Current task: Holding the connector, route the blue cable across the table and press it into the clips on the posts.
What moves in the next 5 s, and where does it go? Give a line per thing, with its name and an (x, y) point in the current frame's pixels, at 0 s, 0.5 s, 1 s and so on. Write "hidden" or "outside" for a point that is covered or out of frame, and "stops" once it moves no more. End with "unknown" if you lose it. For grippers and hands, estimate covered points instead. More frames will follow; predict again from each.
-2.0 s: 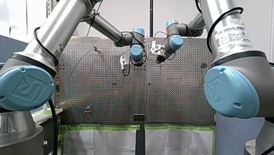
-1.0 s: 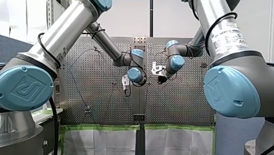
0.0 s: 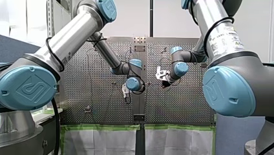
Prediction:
robot's left gripper: (143, 87) (143, 85) (142, 82) (143, 85) (144, 83) (144, 79) (154, 78) (157, 78) (159, 83) (160, 81) (160, 80)
robot's right gripper: (163, 85) (166, 83) (170, 82) (173, 81) (173, 81) (173, 82) (173, 82) (173, 82) (174, 79) stops

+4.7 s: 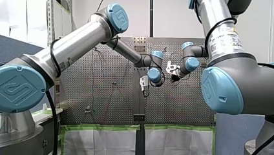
robot's left gripper: (160, 82) (160, 80) (160, 80) (159, 70) (157, 57) (156, 54) (156, 51) (162, 54) (160, 51) (158, 54) (158, 55)
robot's right gripper: (172, 79) (173, 79) (173, 79) (173, 66) (173, 56) (172, 50) (172, 47) (173, 47) (173, 47) (175, 48) (177, 49)

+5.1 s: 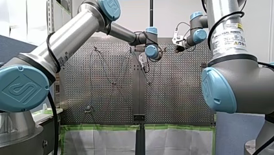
robot's left gripper: (158, 55) (158, 57) (158, 58) (159, 49) (154, 39) (149, 30) (144, 22) (146, 30) (145, 56) (141, 70) (132, 75)

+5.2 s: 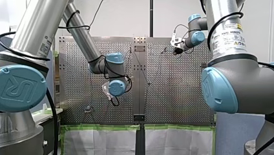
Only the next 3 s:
robot's left gripper: (127, 77) (117, 86) (111, 94) stops

